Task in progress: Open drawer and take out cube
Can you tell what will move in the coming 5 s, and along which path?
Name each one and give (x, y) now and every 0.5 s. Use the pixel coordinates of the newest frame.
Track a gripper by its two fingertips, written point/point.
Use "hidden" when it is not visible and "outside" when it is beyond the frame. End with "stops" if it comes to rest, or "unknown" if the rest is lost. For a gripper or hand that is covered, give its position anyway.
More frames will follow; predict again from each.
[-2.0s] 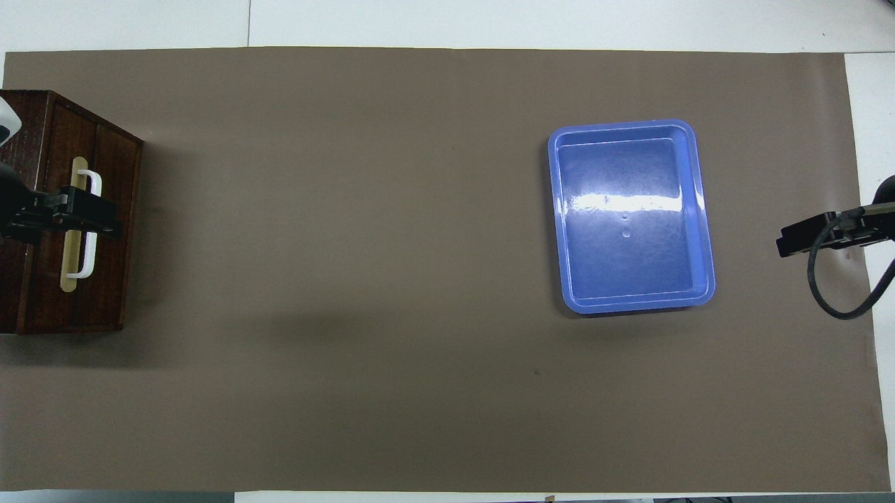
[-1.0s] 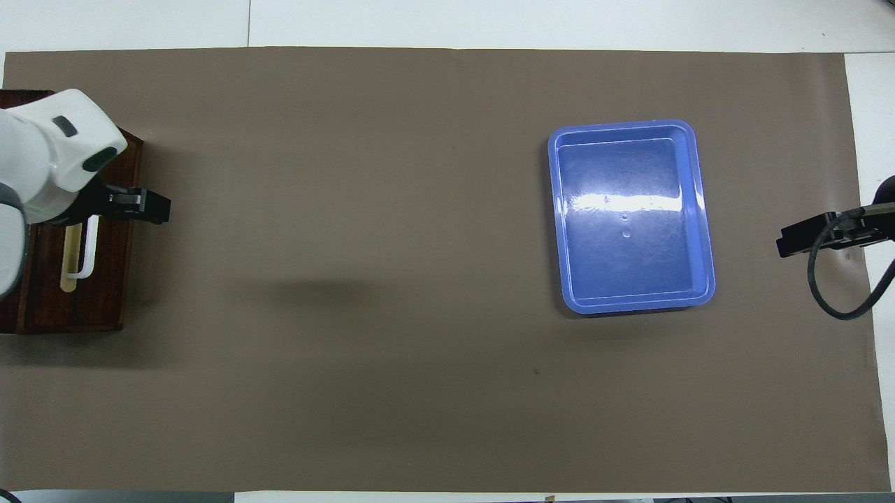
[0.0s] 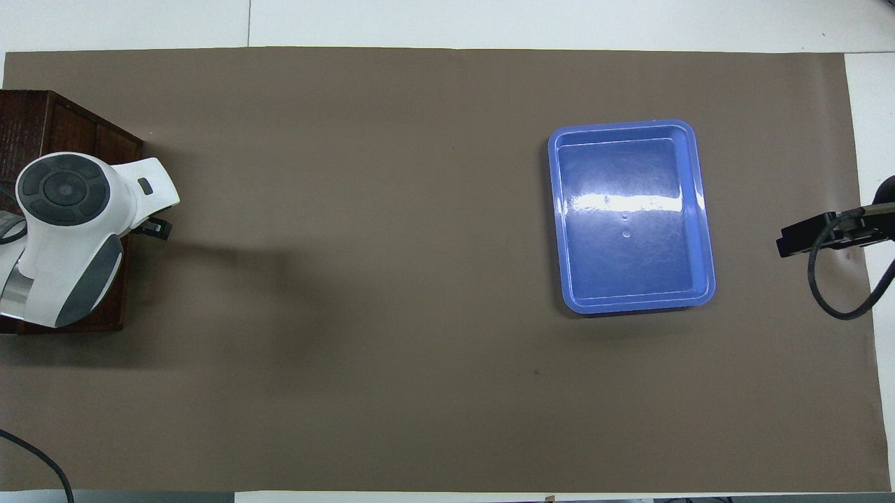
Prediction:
wooden drawer with white handle: (22, 219) (45, 219) (108, 219) stops
yellow cube: hidden hidden hidden hidden (119, 232) (119, 232) (119, 232) (130, 230) (191, 216) (265, 212) (377, 245)
robot's left gripper: (145, 222)/(82, 203) (186, 217)/(125, 203) (251, 225)/(194, 212) (236, 197)/(172, 197) (89, 172)/(36, 218) (87, 191)/(81, 250) (90, 203)/(98, 259) (98, 213)/(105, 246) (83, 187)/(89, 224) (256, 195)/(263, 232) (356, 230)/(366, 265)
robot's right gripper: (858, 237)/(784, 247) (858, 237)/(784, 247) (859, 237)/(784, 246) (858, 238)/(783, 245) (857, 238)/(782, 245) (856, 232)/(781, 239) (831, 249)/(758, 247) (739, 274)/(675, 248) (608, 291)/(564, 243) (488, 287)/(466, 228) (452, 285)/(440, 225)

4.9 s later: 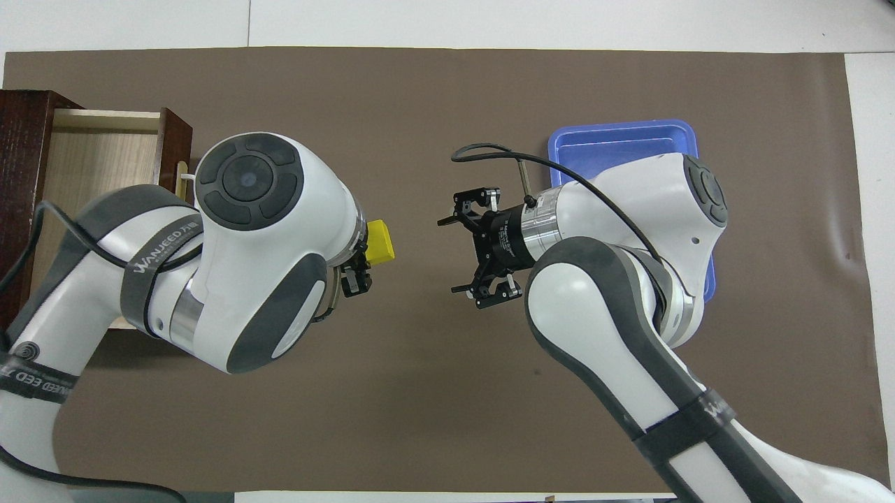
wooden drawer with white handle: (106, 219) (106, 219) (106, 219) (106, 219) (106, 219) (106, 219) (106, 219) (106, 219) (97, 219) (61, 219) (22, 219)
yellow cube: (372, 243) (396, 252) (404, 258) (407, 261) (406, 261) (405, 260) (406, 259) (419, 240) (516, 188) (596, 177) (624, 204)
robot's left gripper: (350, 227)/(360, 262) (374, 237)/(384, 271) (387, 247)/(397, 282) (388, 247)/(397, 282) (387, 247)/(396, 281) (384, 246)/(394, 280) (379, 242)/(391, 281) (289, 200)/(301, 257) (181, 182)/(180, 237) (120, 183)/(112, 239) (77, 190)/(63, 246)
robot's right gripper: (455, 286)/(442, 225) (440, 285)/(431, 227) (426, 282)/(414, 224) (420, 288)/(407, 231) (413, 294)/(399, 237) (406, 282)/(398, 248) (406, 279)/(397, 246) (412, 266)/(404, 232) (514, 200)/(513, 166) (590, 195)/(589, 165) (616, 222)/(613, 193)

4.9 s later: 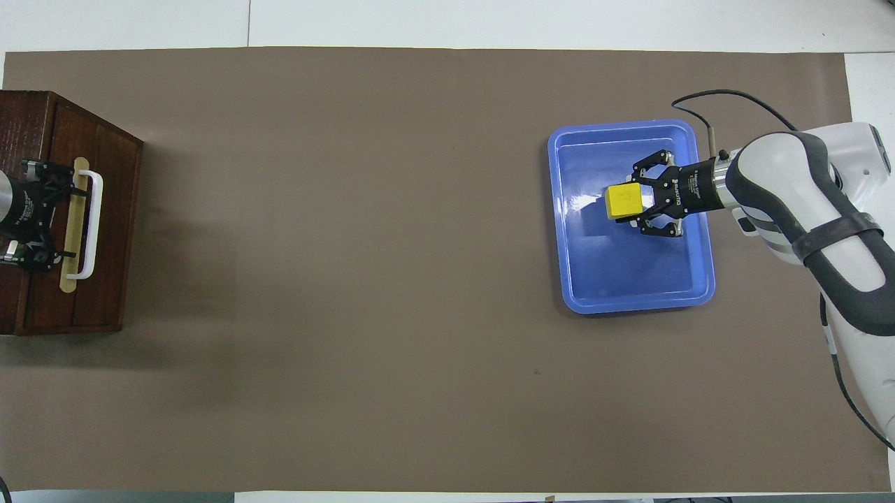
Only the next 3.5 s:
yellow cube: (625, 201) (621, 214) stops
robot's left gripper: (76, 190)/(63, 246) (106, 191)/(80, 246) (108, 228)/(39, 267) (129, 226)/(57, 241) (133, 224)/(60, 234) (126, 226)/(52, 234) (132, 227)/(60, 232) (128, 222)/(55, 226)
robot's right gripper: (616, 219)/(613, 190) (615, 234)/(611, 206) (622, 244)/(614, 197) (627, 237)/(617, 188) (677, 226)/(655, 170) (760, 219)/(706, 180) (854, 209)/(779, 212) (881, 216)/(803, 230)

